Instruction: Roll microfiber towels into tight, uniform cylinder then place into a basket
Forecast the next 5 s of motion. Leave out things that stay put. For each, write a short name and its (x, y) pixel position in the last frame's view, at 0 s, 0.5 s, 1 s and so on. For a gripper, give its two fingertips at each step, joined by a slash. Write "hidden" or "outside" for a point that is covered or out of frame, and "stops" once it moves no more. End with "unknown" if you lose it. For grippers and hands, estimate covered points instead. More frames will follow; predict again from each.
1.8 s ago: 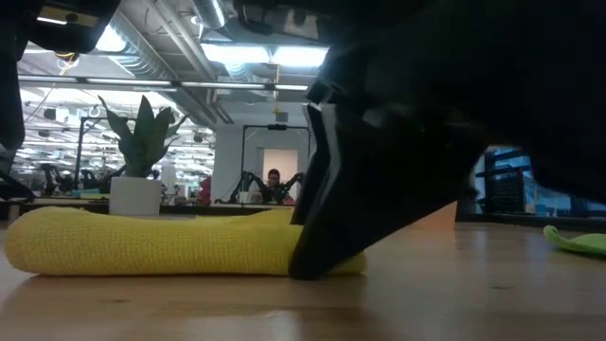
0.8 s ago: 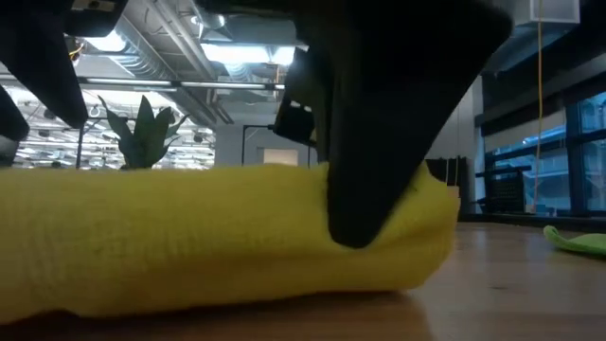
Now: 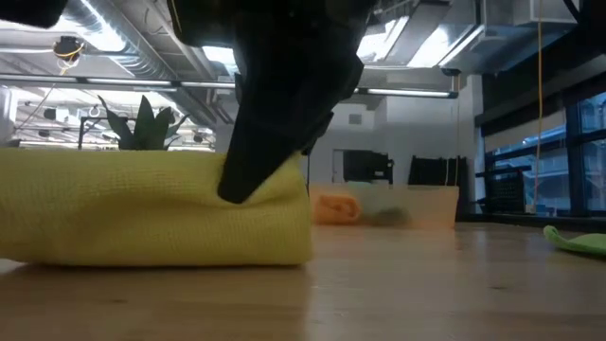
yellow microfiber towel: (128, 207) (128, 209) (128, 214) (135, 214) (159, 201) (188, 192) (223, 208) (233, 213) stops
robot's left gripper: outside (18, 134)/outside (3, 219)/outside (22, 230)/(2, 237) (3, 144)/(3, 144) (96, 165)/(96, 165) (146, 183)/(146, 183) (174, 178)/(164, 180) (158, 171)/(147, 173) (139, 106)/(131, 104) (149, 87)/(143, 88)
robot's right gripper: (231, 197)/(231, 198) (225, 200)/(226, 201) (224, 199)/(224, 200) (219, 198)/(219, 199) (228, 156)/(228, 157) (271, 142)/(271, 144) (289, 187)/(289, 188) (301, 196)/(298, 202) (293, 184)/(290, 202) (288, 142)/(289, 164) (293, 92)/(285, 116)

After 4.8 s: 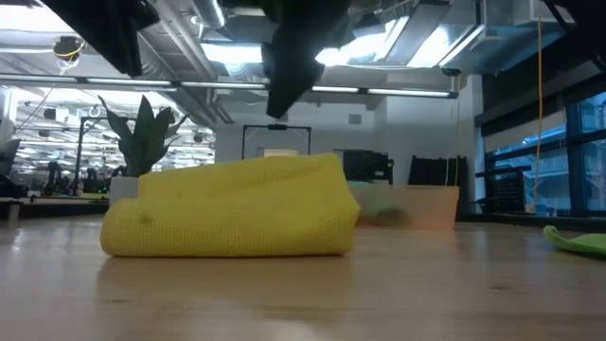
yellow microfiber towel: (233, 208) (233, 208) (233, 208) (239, 209) (237, 222) (244, 223) (251, 225) (257, 225) (262, 225) (261, 224) (251, 221)
robot's left gripper: (135, 75)/(127, 72) (166, 153)/(160, 156) (178, 191)/(170, 195) (171, 224)/(160, 229) (151, 230)/(136, 234) (140, 210)/(126, 213) (144, 159)/(131, 160) (149, 155)/(136, 155) (152, 151)/(140, 150) (153, 150)/(140, 150) (136, 135)/(117, 135)
robot's right gripper: (277, 90)/(273, 116) (306, 90)/(296, 114) (267, 79)/(263, 106) (243, 165)/(245, 174) (235, 211)/(240, 210) (250, 238)/(254, 234) (255, 184)/(256, 186) (305, 212)/(288, 200) (321, 261)/(306, 241) (303, 254)/(302, 253) (287, 231)/(287, 231)

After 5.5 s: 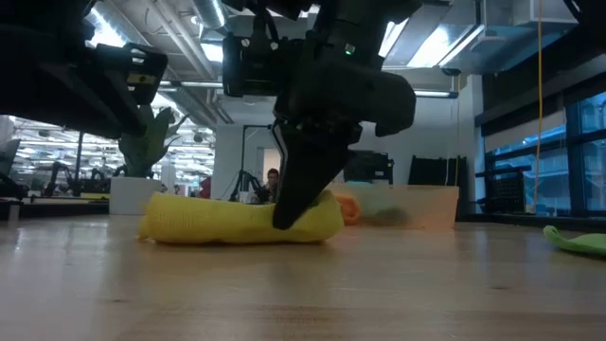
yellow microfiber towel: (242, 219) (232, 215) (230, 209) (234, 202) (236, 200) (238, 199) (240, 208) stops
robot's left gripper: (139, 132)/(121, 134) (155, 150)/(129, 154) (159, 183)/(135, 193) (174, 165)/(154, 177) (179, 141)/(161, 155) (182, 151)/(166, 165) (193, 151)/(183, 163) (208, 182)/(203, 190) (204, 209)/(198, 217) stops
robot's right gripper: (279, 227)/(279, 227) (267, 221)/(267, 221) (263, 211)/(263, 211) (263, 173)/(263, 174) (264, 150)/(264, 152) (264, 171)/(264, 173) (265, 200)/(266, 201) (259, 199)/(260, 199) (257, 197)/(260, 200) (250, 187)/(258, 199) (262, 149)/(261, 158)

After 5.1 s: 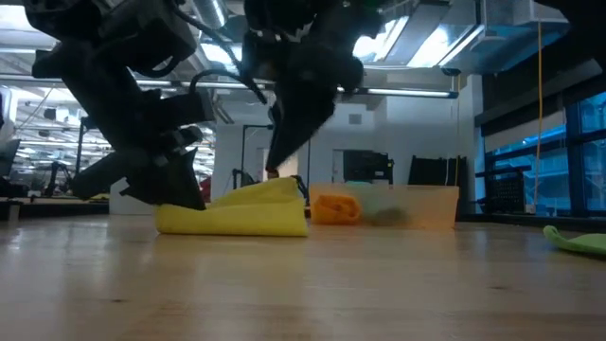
yellow microfiber towel: (236, 211) (235, 212) (234, 212) (235, 212) (225, 204) (225, 199) (235, 196) (252, 196) (268, 198) (264, 203) (270, 209)
robot's left gripper: (201, 214)/(194, 222) (199, 215)/(193, 223) (199, 216)/(192, 223) (197, 212)/(189, 220) (177, 162)/(167, 167) (168, 156)/(155, 161) (171, 154)/(159, 159) (221, 175)/(216, 184) (248, 167)/(242, 174) (255, 180)/(249, 188) (256, 180)/(252, 188)
robot's right gripper: (269, 165)/(266, 169) (278, 223)/(270, 215) (284, 243)/(277, 233) (276, 233)/(276, 232) (261, 199)/(261, 199) (257, 175)/(257, 175) (263, 169)/(263, 169) (263, 161)/(263, 161) (272, 170)/(272, 171) (275, 183)/(276, 183) (288, 200)/(289, 200)

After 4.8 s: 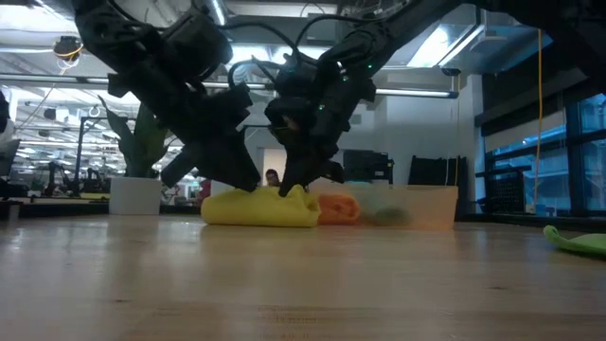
yellow microfiber towel: (261, 207) (282, 211) (281, 211) (272, 210) (242, 211) (234, 212) (235, 212) (242, 210) (248, 208) (249, 213) (254, 217)
robot's left gripper: (257, 180)/(252, 188) (252, 178)/(250, 185) (250, 191)/(243, 198) (241, 172)/(233, 179) (226, 180)/(211, 187) (211, 218)/(189, 227) (196, 228)/(173, 237) (187, 234)/(163, 243) (197, 191)/(179, 200) (194, 146)/(173, 150) (209, 223)/(191, 230)
robot's right gripper: (282, 196)/(283, 197) (305, 207)/(305, 207) (306, 204)/(306, 205) (296, 194)/(296, 195) (299, 188)/(298, 189) (283, 183)/(282, 184) (270, 194)/(270, 194) (277, 196)/(277, 196) (294, 217)/(294, 217) stops

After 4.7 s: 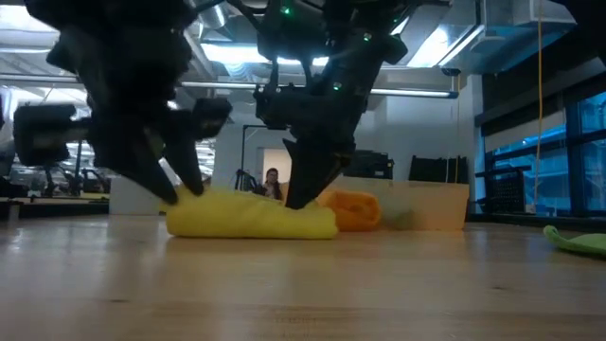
yellow microfiber towel: (249, 215) (258, 218) (263, 216) (265, 210) (265, 210) (265, 214) (263, 214) (260, 213) (256, 181) (281, 157) (326, 137)
robot's left gripper: (196, 193)/(174, 200) (203, 234)/(185, 239) (200, 236)/(182, 241) (200, 237)/(181, 241) (199, 237)/(181, 242) (199, 237)/(180, 242) (196, 238)/(177, 243) (199, 233)/(180, 238) (164, 183)/(149, 185) (138, 142)/(121, 141) (148, 138)/(132, 140)
robot's right gripper: (290, 216)/(290, 216) (291, 218)/(291, 218) (284, 204)/(285, 206) (269, 162)/(270, 170) (258, 199)/(249, 193) (265, 240)/(256, 225) (273, 262)/(266, 247) (269, 254)/(269, 252) (264, 210)/(264, 208) (278, 119)/(279, 118) (325, 114)/(327, 112)

